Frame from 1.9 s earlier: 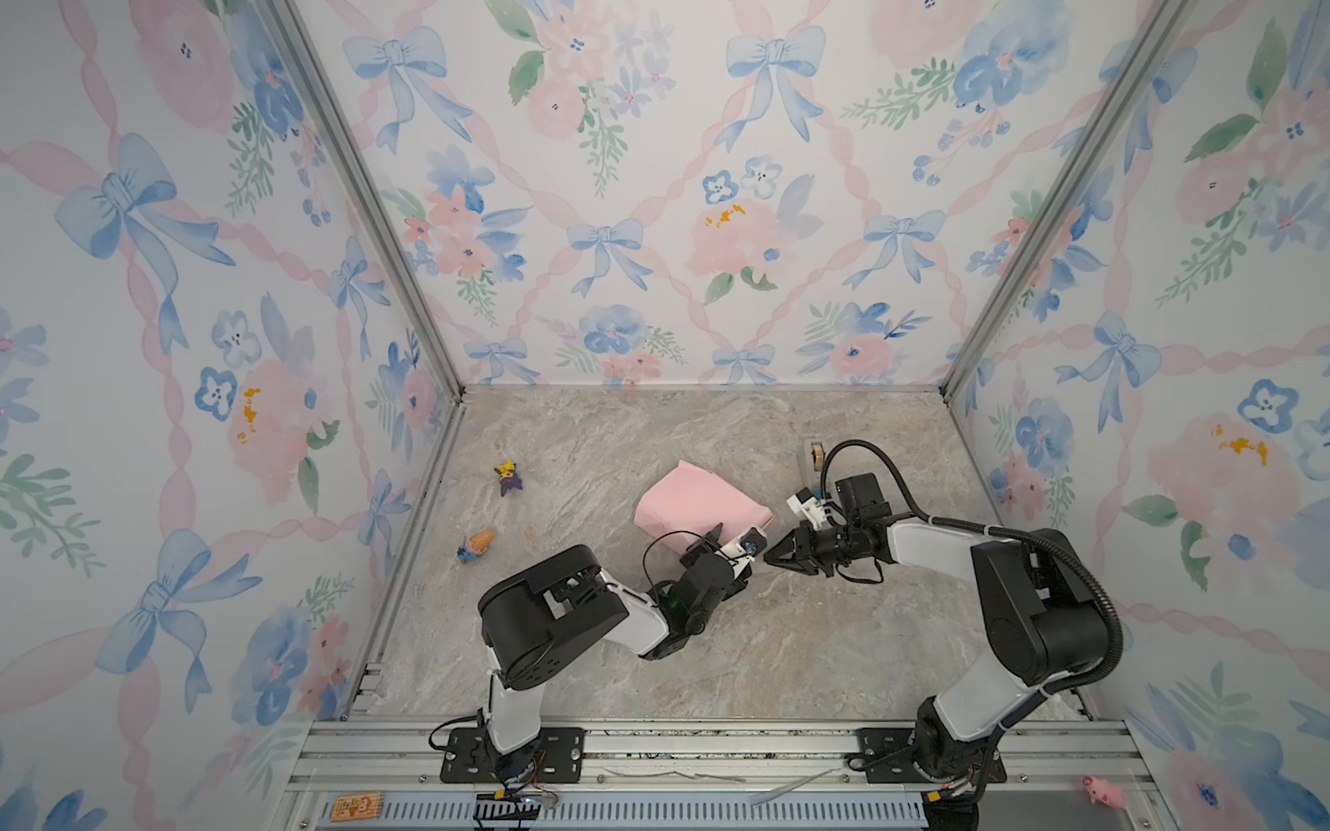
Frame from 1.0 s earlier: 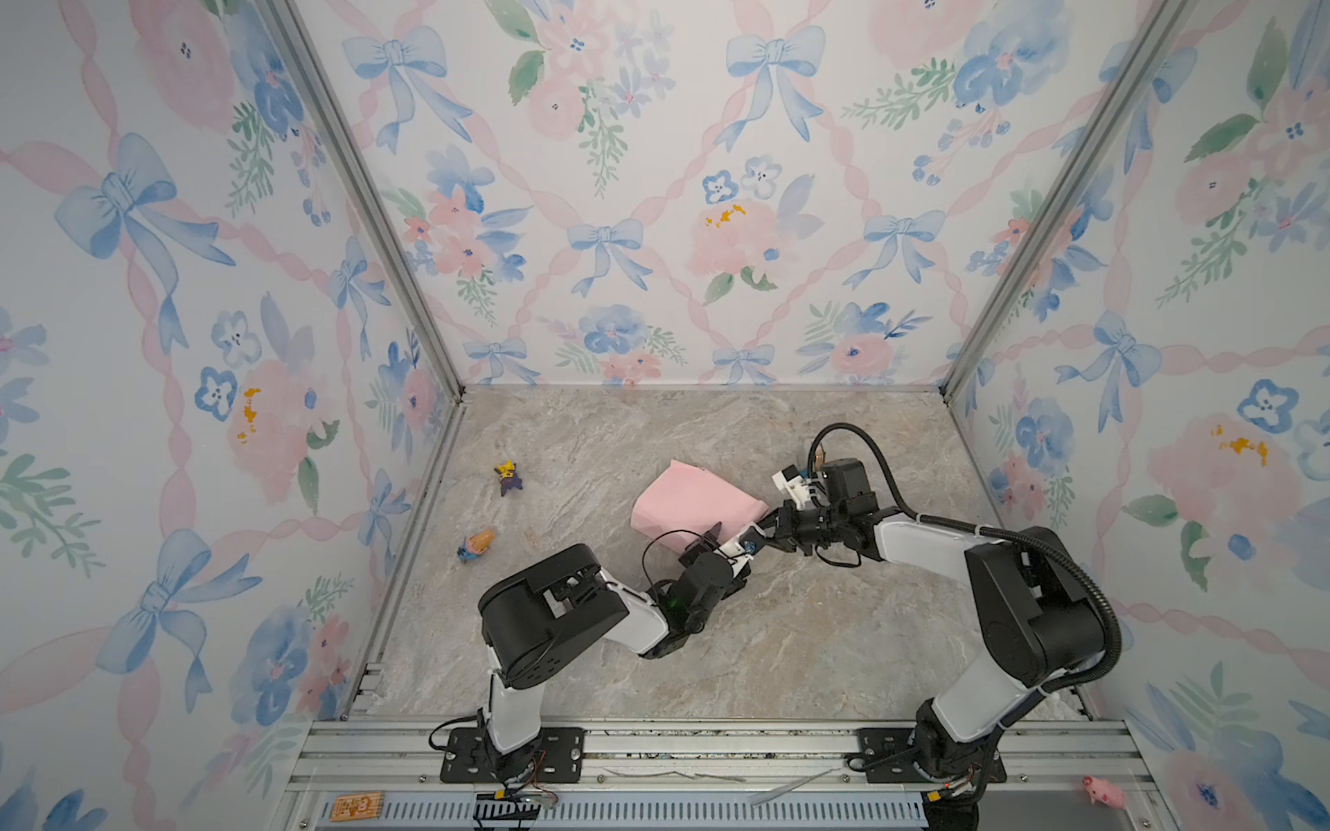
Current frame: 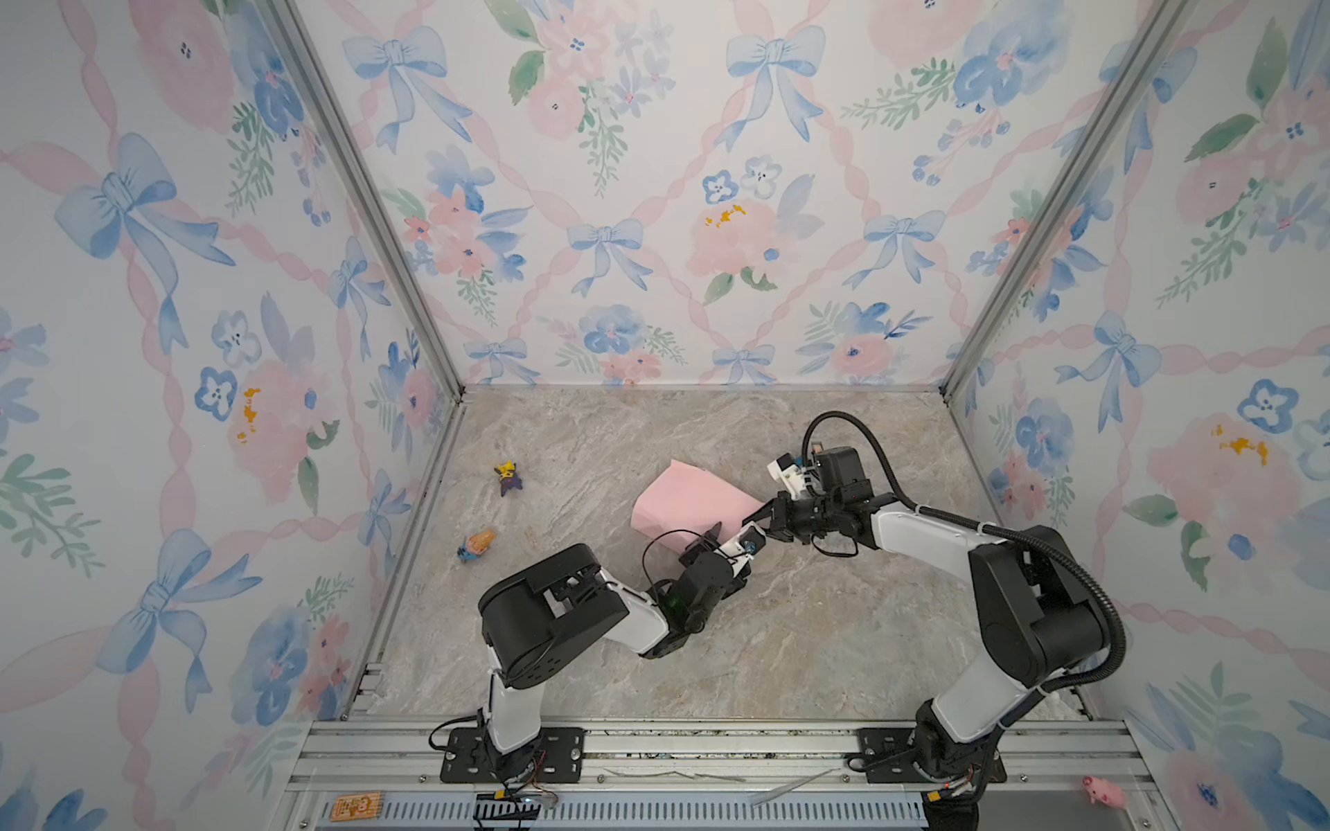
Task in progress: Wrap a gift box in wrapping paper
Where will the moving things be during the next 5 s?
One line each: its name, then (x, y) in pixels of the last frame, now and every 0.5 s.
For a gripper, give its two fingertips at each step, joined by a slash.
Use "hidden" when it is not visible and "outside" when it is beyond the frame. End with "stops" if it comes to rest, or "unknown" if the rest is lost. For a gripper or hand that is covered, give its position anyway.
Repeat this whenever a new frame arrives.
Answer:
gift box in pink wrapping paper: (696, 509) (696, 509) (695, 509) (694, 509) (696, 512) (702, 519) (697, 527) (697, 529) (710, 515) (723, 506) (727, 515)
robot's left gripper: (721, 527)/(742, 548) (722, 527)/(743, 548) (722, 527)/(743, 548) (722, 527)/(744, 549) (720, 507)/(754, 543) (666, 515)/(706, 526) (653, 543)/(687, 536) (671, 552)/(697, 542) (678, 538)/(702, 535) (695, 529)/(719, 540) (699, 542)/(721, 559)
robot's right gripper: (743, 525)/(743, 525) (735, 524)/(735, 524) (743, 520)/(743, 520) (730, 526)/(734, 528) (742, 480)/(759, 484) (740, 515)/(758, 518) (745, 525)/(767, 530) (719, 532)/(737, 538) (731, 524)/(740, 527) (753, 520)/(761, 517) (758, 531)/(765, 528)

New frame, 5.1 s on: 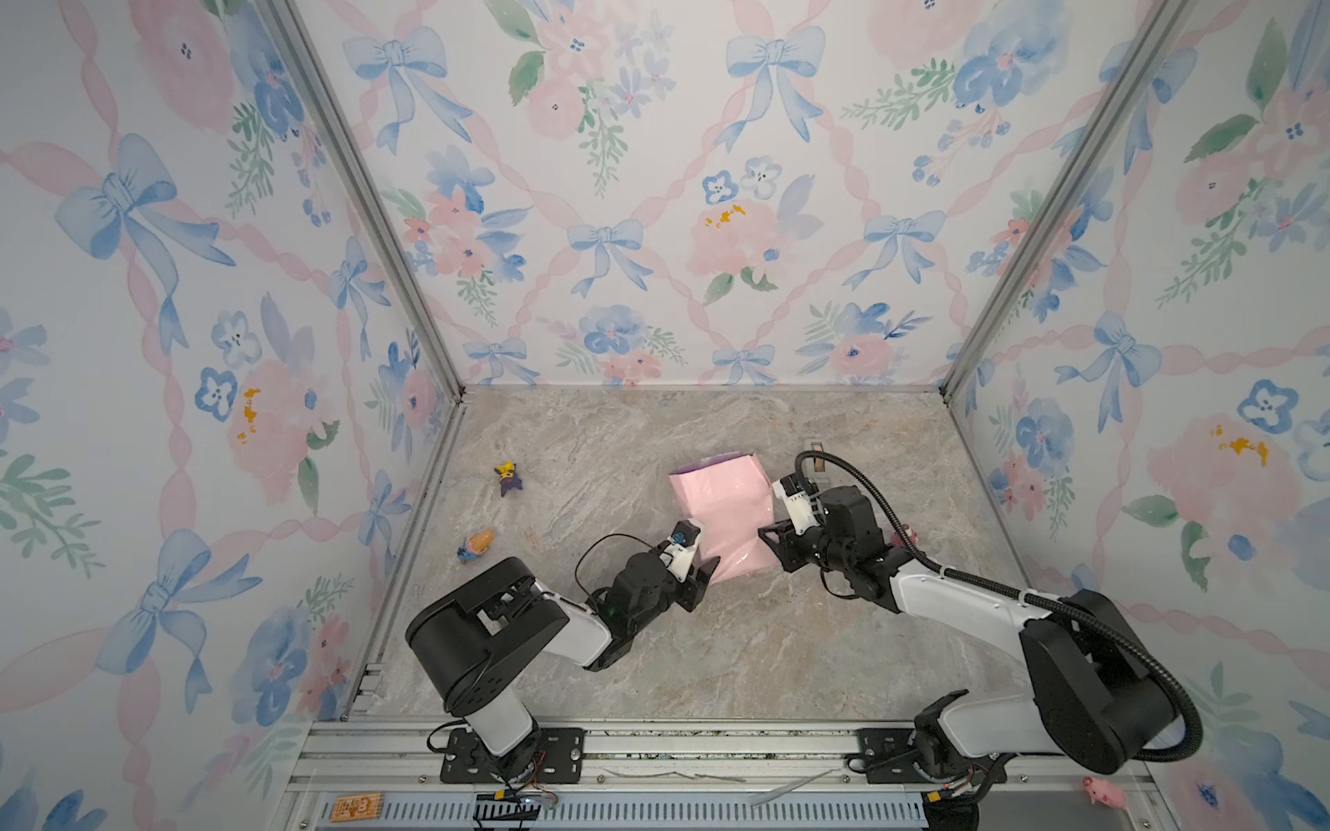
robot's left gripper: (698, 543)/(721, 561) (687, 555)/(716, 578) (691, 529)/(724, 550) (690, 511)/(720, 522) (691, 511)/(712, 518) (692, 508)/(713, 514) (694, 509)/(713, 515) (687, 506)/(704, 510) stops
robot's right gripper: (758, 534)/(765, 530) (763, 578)/(782, 569) (760, 531)/(780, 522) (760, 509)/(782, 503) (773, 511)/(796, 508) (781, 502)/(806, 498) (756, 514)/(774, 513) stops

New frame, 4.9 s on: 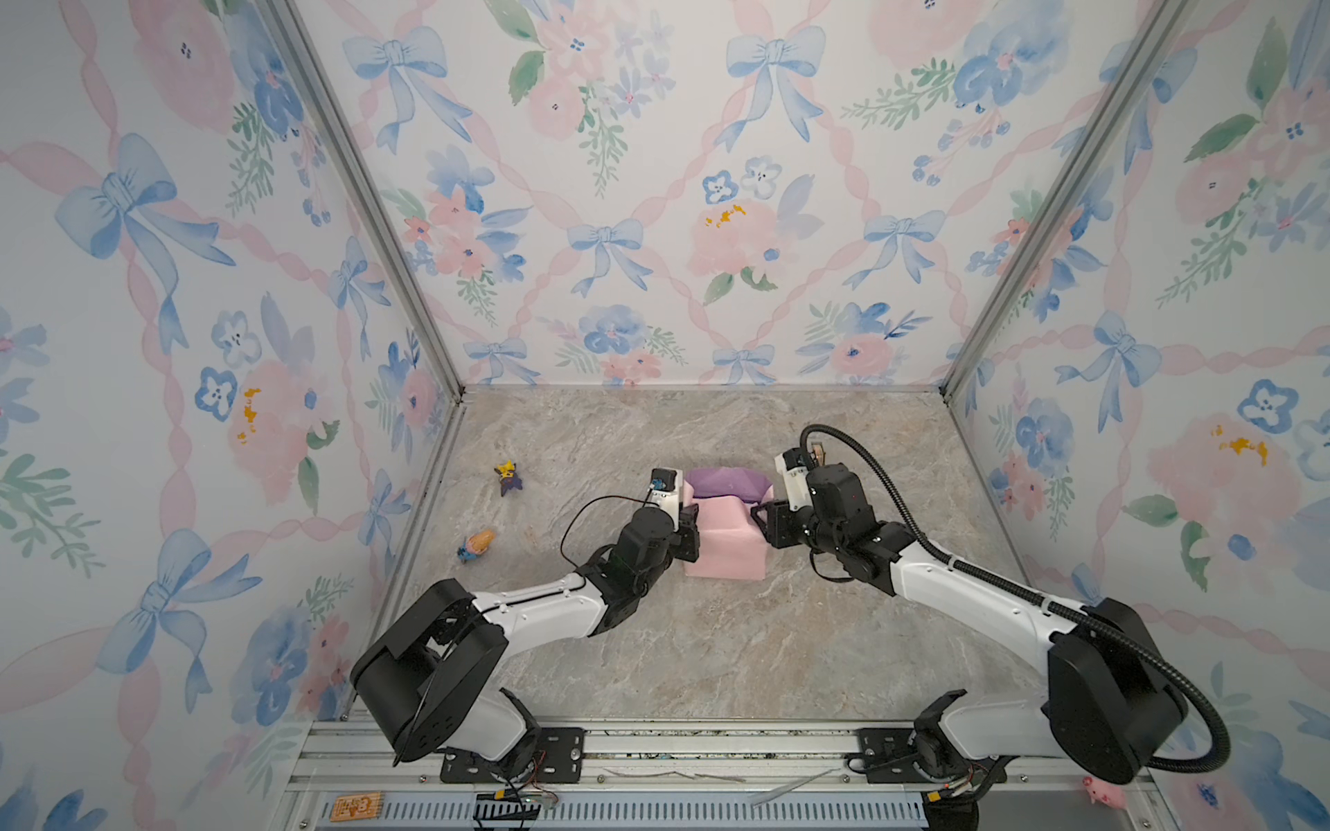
robot's left gripper: (686, 504)/(698, 507) (689, 506)/(693, 507) (688, 507)/(689, 507) (678, 502)/(692, 505) (683, 499)/(685, 500) (679, 496)/(696, 500) (649, 481)/(675, 484) (631, 501)/(656, 500) (651, 506)/(673, 506) (667, 514)/(687, 516) (642, 493)/(663, 493)
robot's right gripper: (751, 512)/(769, 509) (752, 516)/(770, 513) (745, 517)/(769, 515) (748, 518)/(761, 517) (744, 515)/(755, 513) (738, 519)/(760, 515) (777, 493)/(798, 493) (757, 515)/(778, 516) (743, 515)/(763, 516) stops

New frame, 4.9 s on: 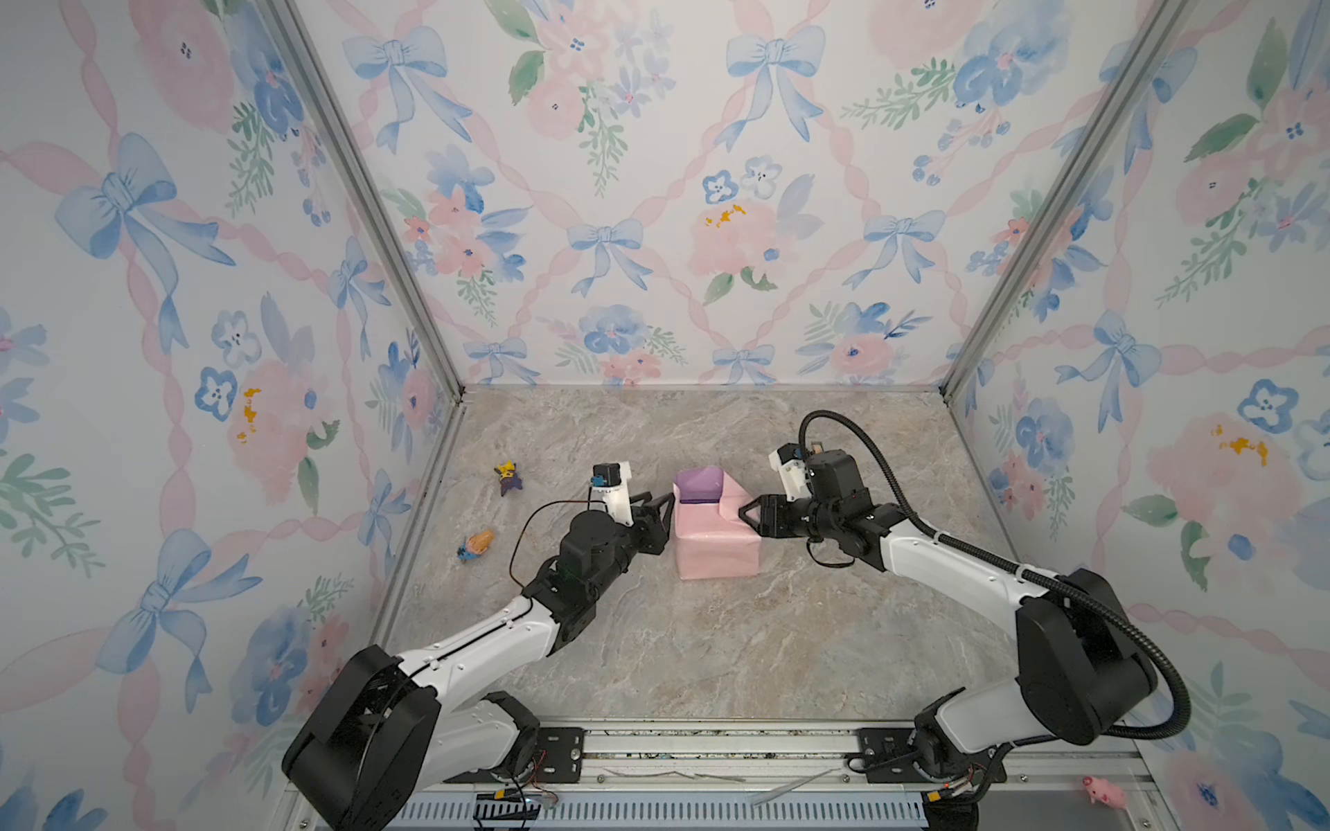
gift box in pink wrapping paper: (717, 526) (717, 526) (719, 528) (722, 532) (727, 538) (734, 544) (734, 546) (734, 546) (736, 544) (738, 532) (738, 532)
robot's left gripper: (651, 494)/(673, 496) (655, 496)/(675, 496) (673, 502)/(689, 504) (680, 505)/(693, 508) (684, 523)/(700, 526) (690, 509)/(705, 514) (699, 515)/(709, 519) stops
robot's right gripper: (739, 515)/(760, 514) (740, 515)/(760, 514) (739, 516)/(760, 514) (740, 516)/(762, 514) (730, 509)/(749, 503) (731, 514)/(749, 507) (743, 502)/(763, 496) (780, 548)/(800, 557) (735, 546)/(752, 558) (759, 515)/(776, 526) (751, 475)/(759, 477)

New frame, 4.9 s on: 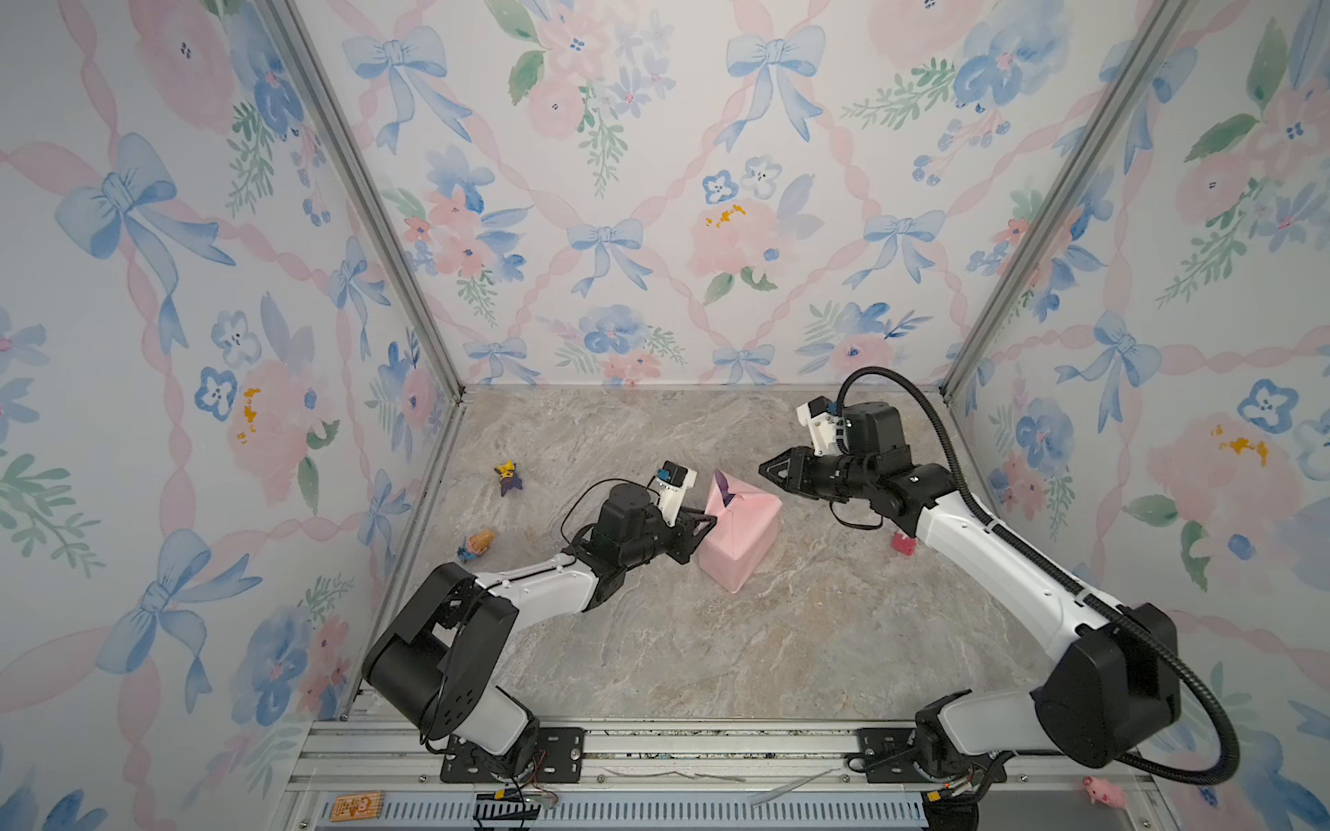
robot's left gripper: (707, 516)/(716, 521) (707, 515)/(717, 520) (714, 515)/(719, 517) (720, 514)/(722, 516) (728, 517)/(729, 518) (730, 518)/(734, 524) (741, 523)/(742, 525) stops
robot's right gripper: (760, 469)/(769, 472) (738, 502)/(742, 503) (734, 508)/(737, 509) (730, 506)/(735, 508) (774, 499)/(787, 507) (771, 518)/(776, 523) (761, 504)/(774, 518) (763, 498)/(782, 517) (758, 513)/(781, 528) stops

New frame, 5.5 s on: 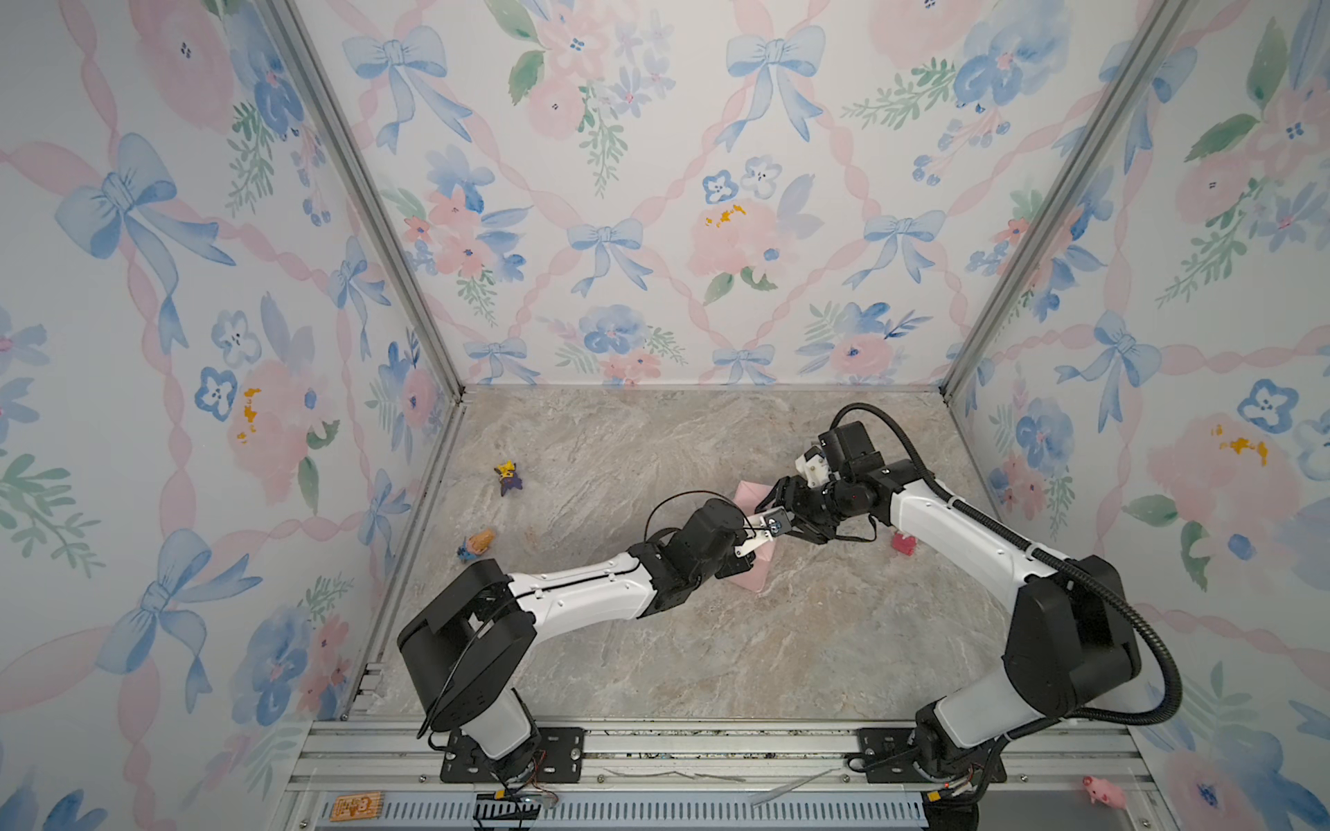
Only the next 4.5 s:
robot's left gripper: (746, 521)/(749, 527) (745, 513)/(760, 543) (712, 495)/(736, 511) (719, 515)/(739, 525) stops
robot's right gripper: (756, 512)/(781, 529) (759, 516)/(782, 529) (754, 515)/(774, 527) (752, 511)/(776, 525) (758, 519)/(774, 528) (755, 517)/(765, 522) (754, 516)/(767, 523) (817, 478)/(828, 484) (828, 470)/(837, 474) (824, 465)/(831, 470)

